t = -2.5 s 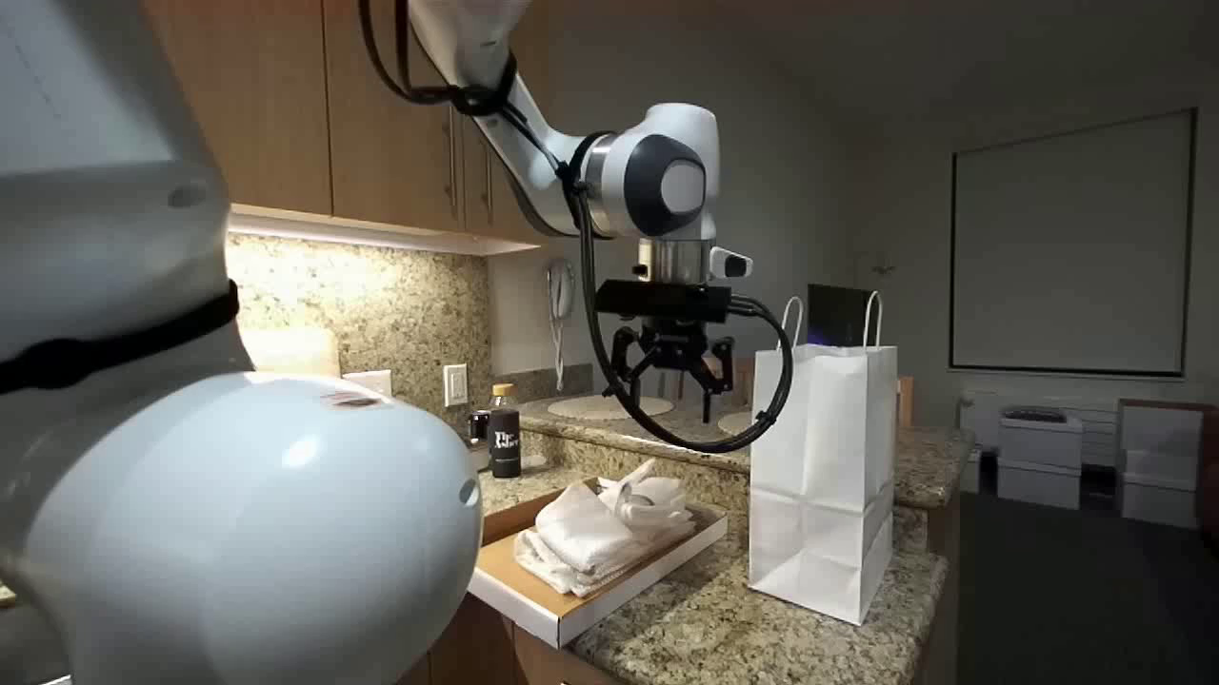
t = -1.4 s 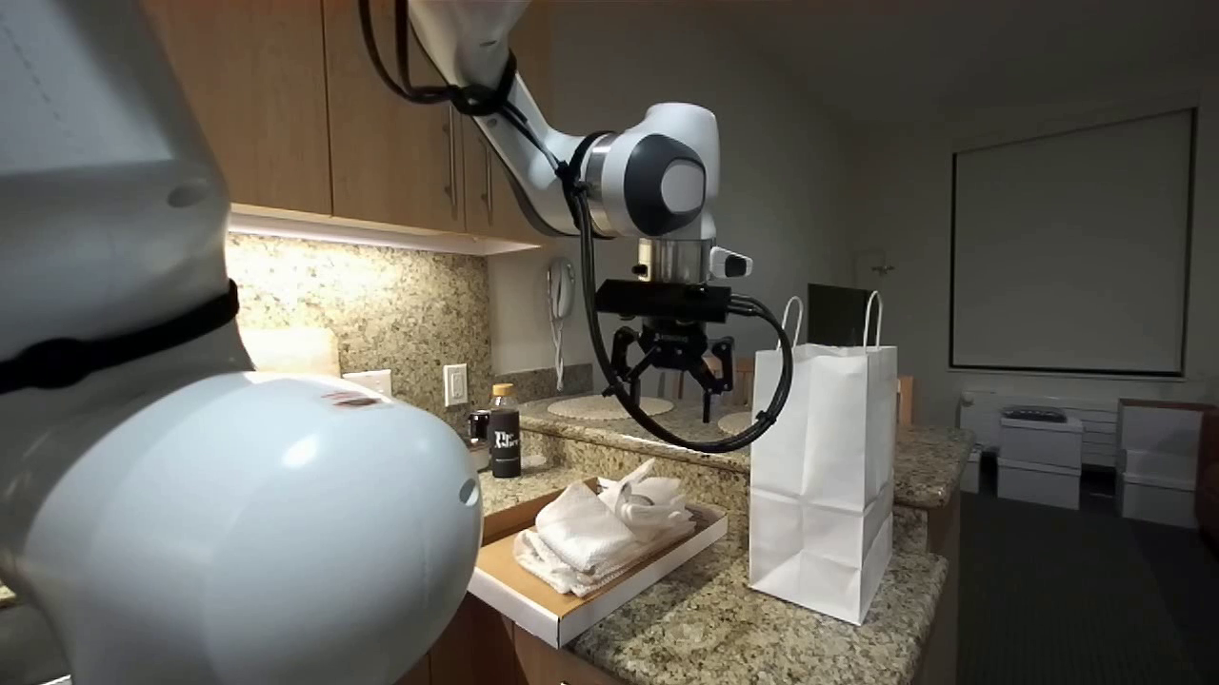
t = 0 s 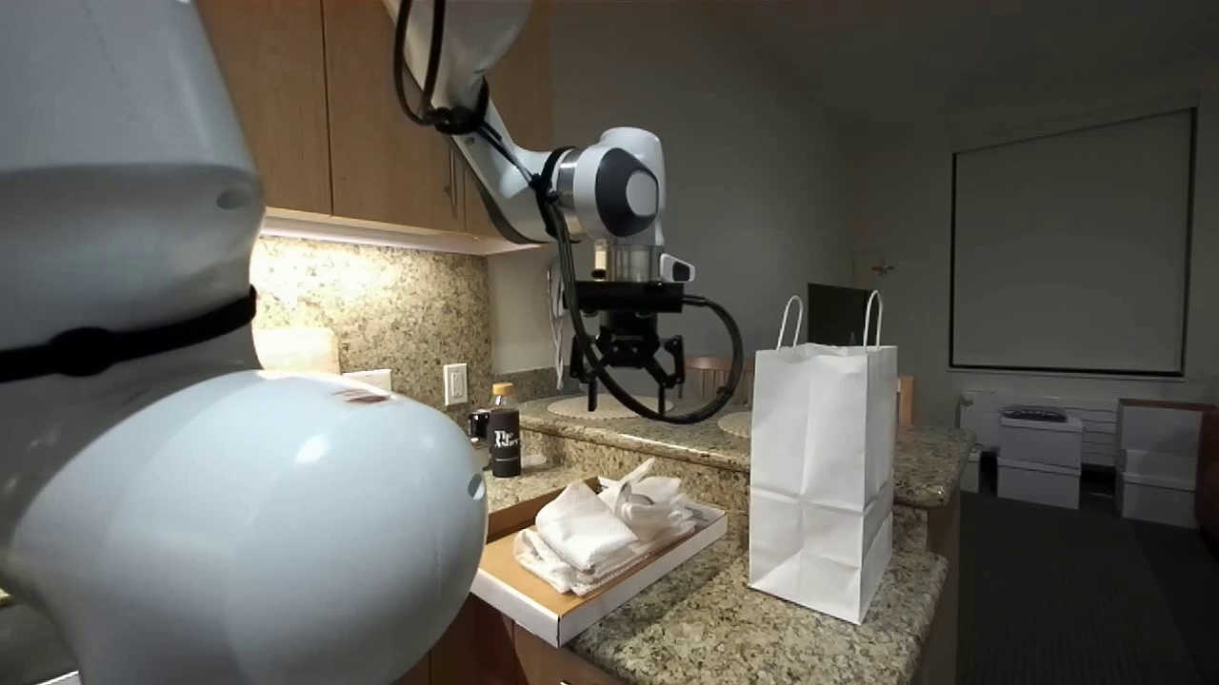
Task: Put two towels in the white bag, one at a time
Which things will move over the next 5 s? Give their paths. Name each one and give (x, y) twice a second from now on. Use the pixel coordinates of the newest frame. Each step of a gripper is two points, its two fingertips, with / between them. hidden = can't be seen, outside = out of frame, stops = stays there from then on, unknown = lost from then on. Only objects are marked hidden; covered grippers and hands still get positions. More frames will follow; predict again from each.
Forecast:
gripper: (658, 415)/(595, 411) (591, 441)/(535, 444) (599, 488)/(548, 502) (598, 509)/(551, 527) (605, 487)/(561, 504) (583, 512)/(538, 530) (571, 514)/(525, 532) (563, 513)/(518, 531) (585, 520)/(542, 535) (592, 515)/(550, 528) (592, 541)/(553, 554)

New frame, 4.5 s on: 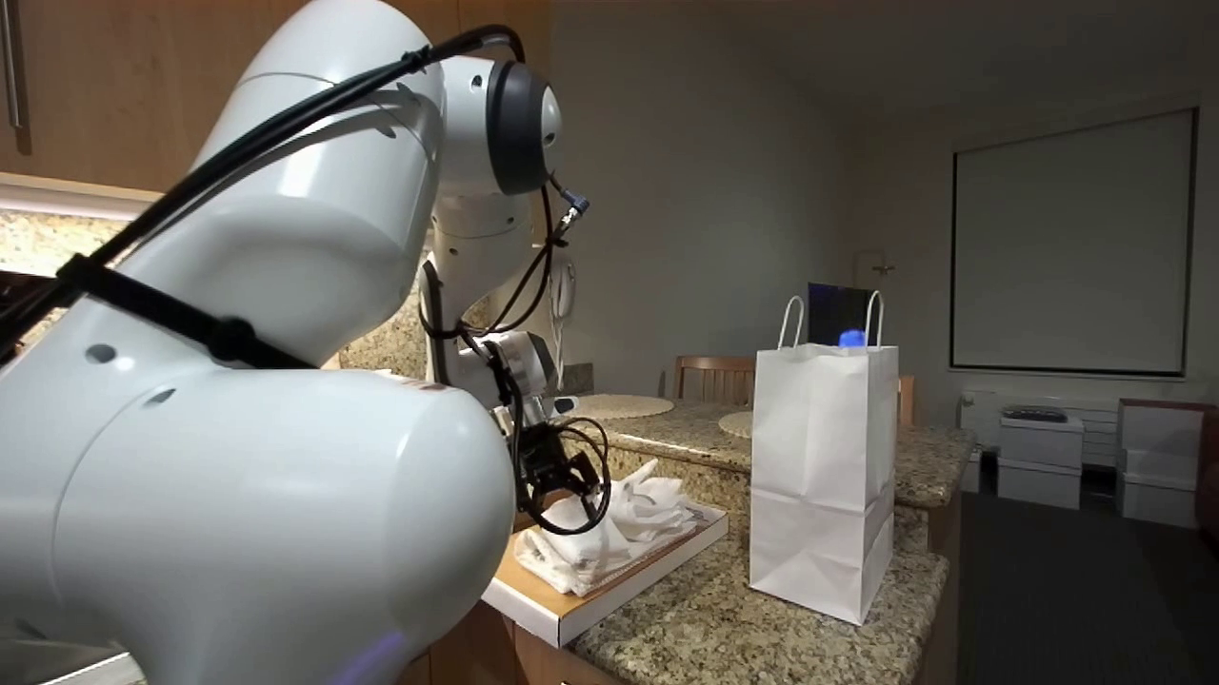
small white towel: (581, 533) (578, 536) (577, 535) (575, 528) (562, 499) (555, 427) (584, 351) (599, 314) (685, 286) (790, 259) (814, 273)
gripper: (592, 516)/(550, 529) (592, 542)/(554, 555) (594, 540)/(576, 546) (582, 532)/(578, 534) (564, 502)/(559, 503) (556, 435)/(551, 436) (590, 342)/(584, 343) (595, 331)/(589, 333) (676, 225)/(671, 227) (807, 220)/(801, 221) (813, 269)/(807, 269)

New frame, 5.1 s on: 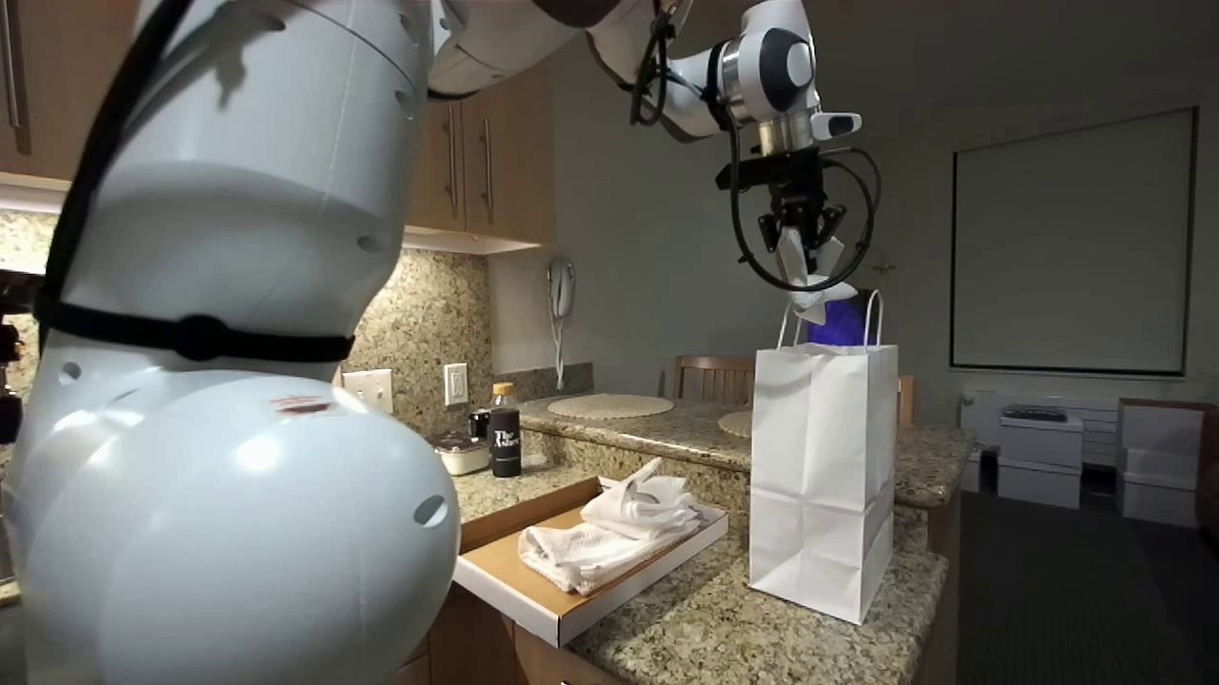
gripper: (811, 272)/(806, 272) (838, 276)/(818, 274) (820, 226)/(777, 225) (709, 257)/(663, 260) (617, 377)/(573, 382) (571, 415)/(531, 432) (580, 427)/(548, 443) (603, 456)/(574, 473) (599, 464)/(571, 475) (593, 461)/(566, 472) (609, 486)/(586, 501)

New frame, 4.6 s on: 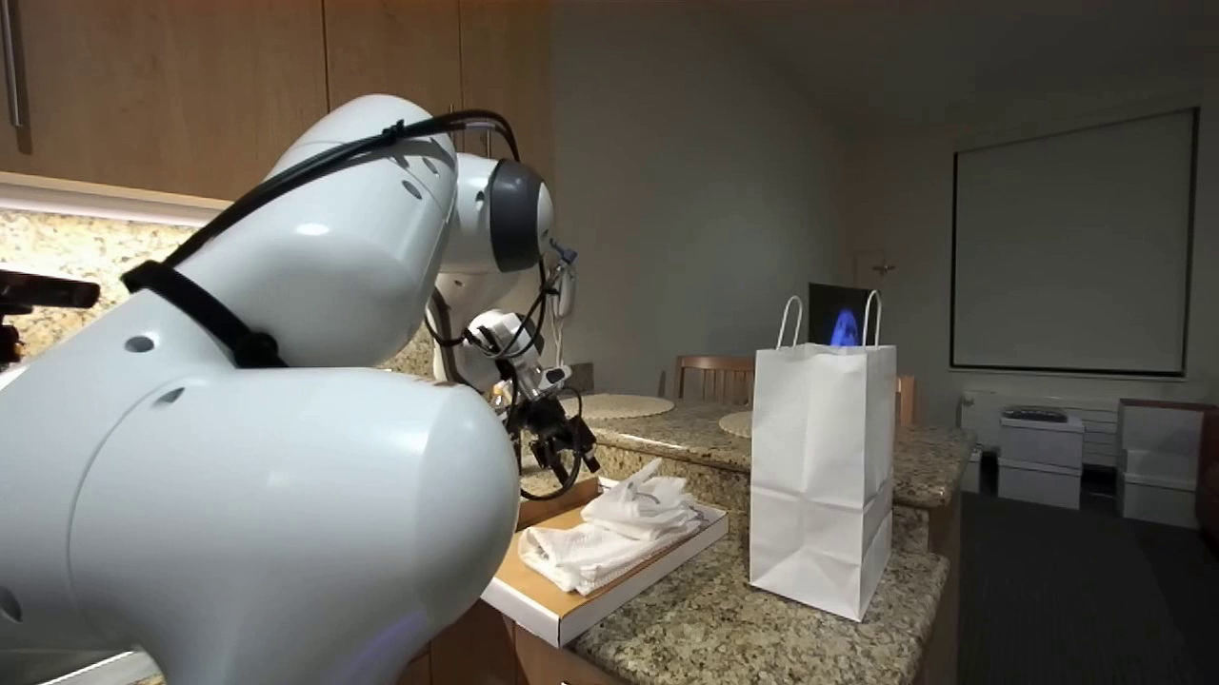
fan-folded white towel: (644, 502) (649, 505) (653, 509) (659, 510) (664, 510) (667, 504) (668, 493) (668, 483) (653, 445) (632, 391) (649, 320)
gripper: (595, 469)/(569, 480) (613, 485)/(592, 502) (626, 488)/(613, 515) (630, 491)/(617, 517) (642, 504)/(626, 528) (651, 513)/(641, 531) (655, 520)/(651, 526) (652, 492)/(649, 495) (628, 426)/(626, 429) (611, 372)/(608, 375) (631, 299)/(627, 302)

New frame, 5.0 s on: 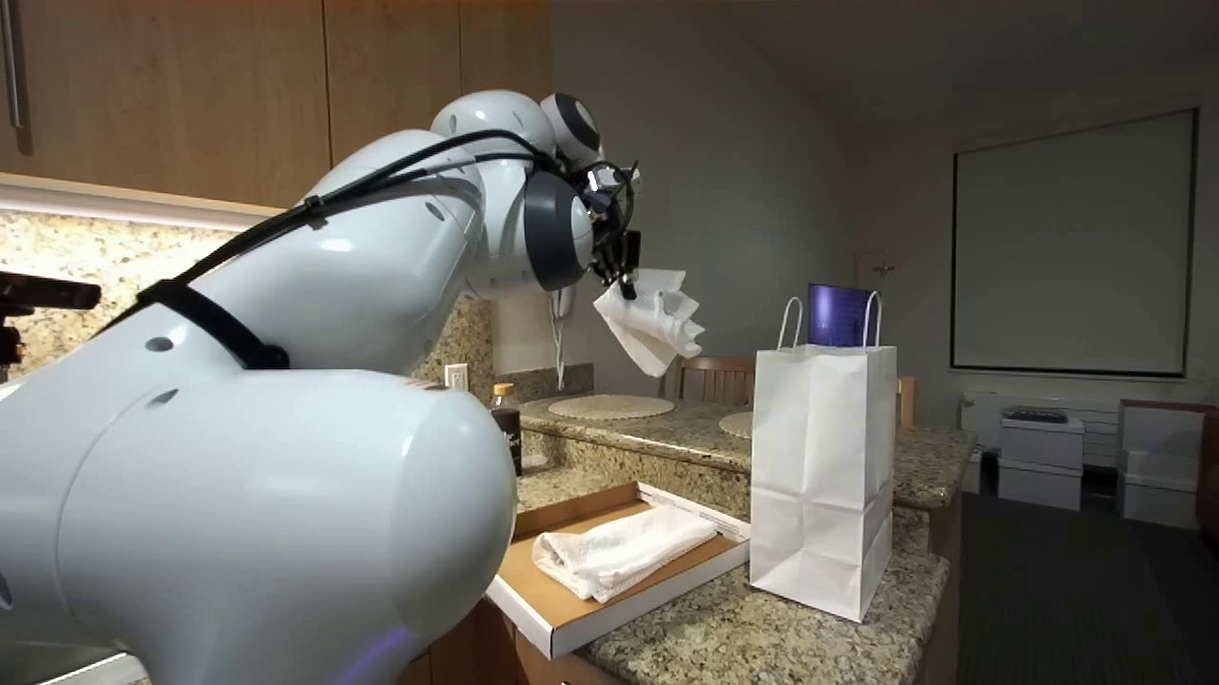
fan-folded white towel: (649, 320) (730, 293) (810, 266) hidden hidden hidden hidden hidden hidden hidden hidden
gripper: (631, 299)/(627, 302) (703, 222)/(698, 224) (814, 198)/(808, 199) (801, 284)/(795, 284) (770, 297)/(763, 298) (798, 293)/(771, 295) (812, 278)/(764, 283) (790, 232)/(743, 243) (712, 203)/(665, 221) (650, 205)/(605, 222) (629, 208)/(584, 223)

